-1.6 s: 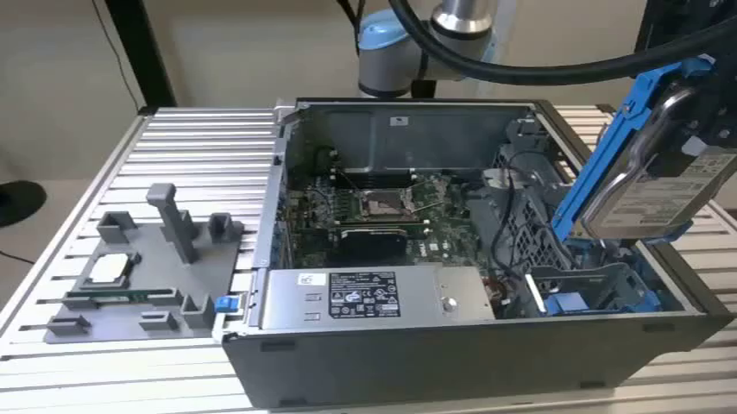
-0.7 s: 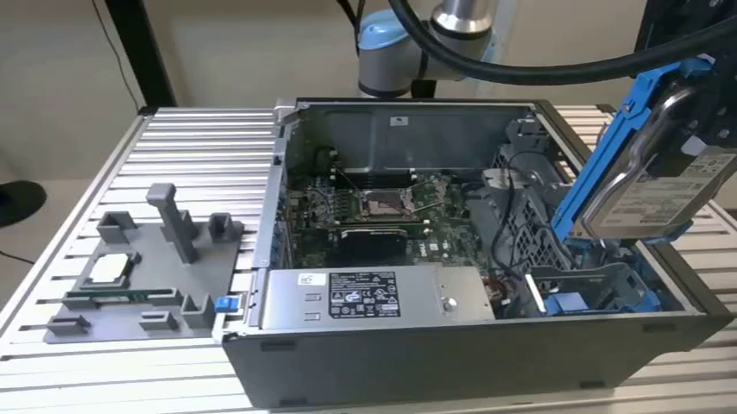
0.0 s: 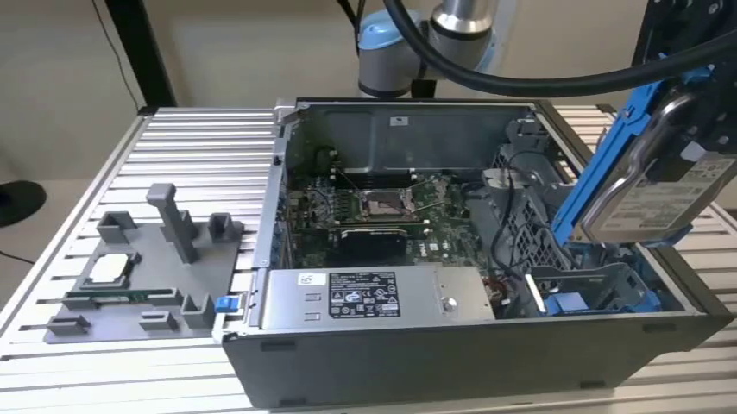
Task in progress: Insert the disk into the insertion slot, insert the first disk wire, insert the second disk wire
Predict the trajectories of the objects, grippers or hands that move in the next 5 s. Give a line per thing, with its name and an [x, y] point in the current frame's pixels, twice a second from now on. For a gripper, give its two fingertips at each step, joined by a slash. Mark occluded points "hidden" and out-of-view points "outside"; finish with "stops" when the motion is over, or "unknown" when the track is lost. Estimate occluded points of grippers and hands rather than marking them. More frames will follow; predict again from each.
hard disk in blue caddy: [656, 167] [654, 175] [651, 183] [649, 191] [646, 197] [643, 202] [640, 208] [638, 213] [636, 218] [633, 222] [632, 225]
gripper: [644, 164]/[644, 164] [643, 174]/[643, 174] [640, 184]/[640, 184] [638, 192]/[638, 192] [634, 200]/[634, 200] [631, 204]/[631, 204] [628, 209]/[628, 209] [625, 214]/[625, 214] [621, 218]/[621, 218] [618, 223]/[618, 223] [616, 226]/[616, 226]

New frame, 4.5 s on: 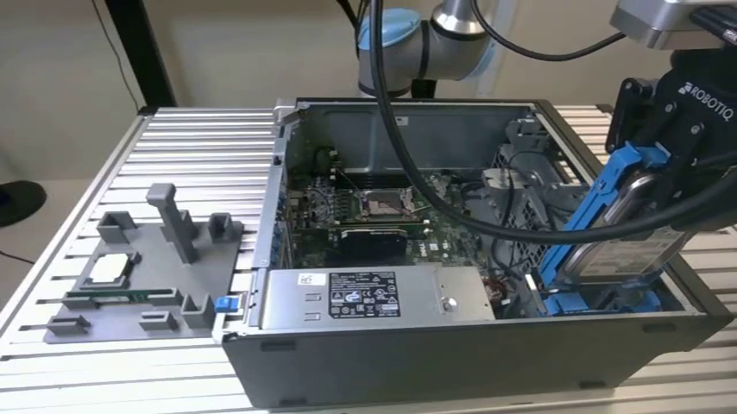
hard disk in blue caddy: [633, 222] [632, 225] [630, 228] [629, 231] [627, 233] [626, 234] [625, 236] [623, 238] [624, 238] [625, 236] [628, 231]
gripper: [618, 223]/[618, 223] [616, 226]/[616, 226] [613, 229]/[613, 229] [611, 232]/[611, 232] [609, 235]/[609, 235] [608, 238]/[608, 238] [605, 241]/[605, 241] [604, 243]/[604, 243] [603, 243]/[603, 243] [608, 236]/[608, 236] [611, 232]/[611, 232]

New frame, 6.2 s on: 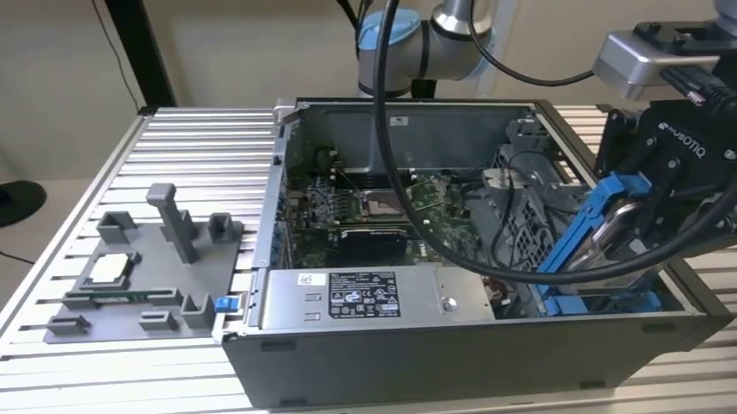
hard disk in blue caddy: [623, 240] [621, 244] [612, 257] [600, 275] [581, 299] [570, 313] stops
gripper: [606, 243]/[606, 243] [602, 248]/[602, 248] [602, 248]/[602, 248] [602, 247]/[602, 247] [590, 207]/[636, 272] [591, 195]/[645, 270] [591, 193]/[646, 268] [591, 190]/[645, 264] [596, 188]/[651, 262] [601, 187]/[656, 260] [604, 185]/[660, 258]

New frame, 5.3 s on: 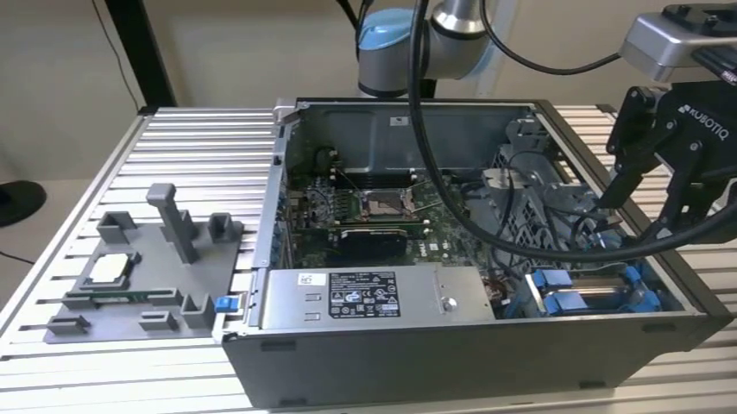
gripper: [604, 185]/[661, 257] [602, 182]/[658, 253] [594, 181]/[648, 249] [590, 182]/[646, 249] stops

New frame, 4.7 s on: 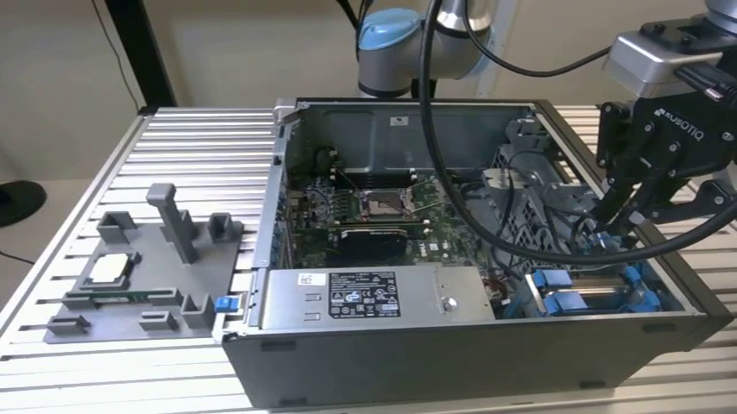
gripper: [587, 183]/[649, 249] [587, 182]/[649, 249] [608, 222]/[608, 222] [608, 222]/[608, 222] [608, 222]/[608, 222] [608, 223]/[608, 223] [609, 226]/[609, 226] [609, 231]/[609, 231] [610, 235]/[610, 235] [608, 239]/[608, 239] [608, 242]/[608, 242]

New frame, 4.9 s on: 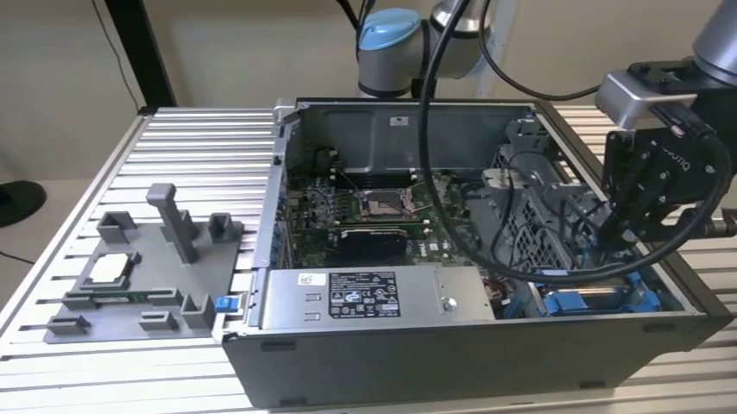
black disk wire with connector: [577, 227] [579, 229] [579, 230] [579, 230] [580, 231] [580, 233] [580, 234] [580, 235] stops
gripper: [608, 241]/[608, 241] [610, 245]/[610, 245] [613, 248]/[613, 248] [613, 248]/[613, 248] [612, 250]/[612, 250] [611, 252]/[611, 252] [611, 253]/[611, 253] stops

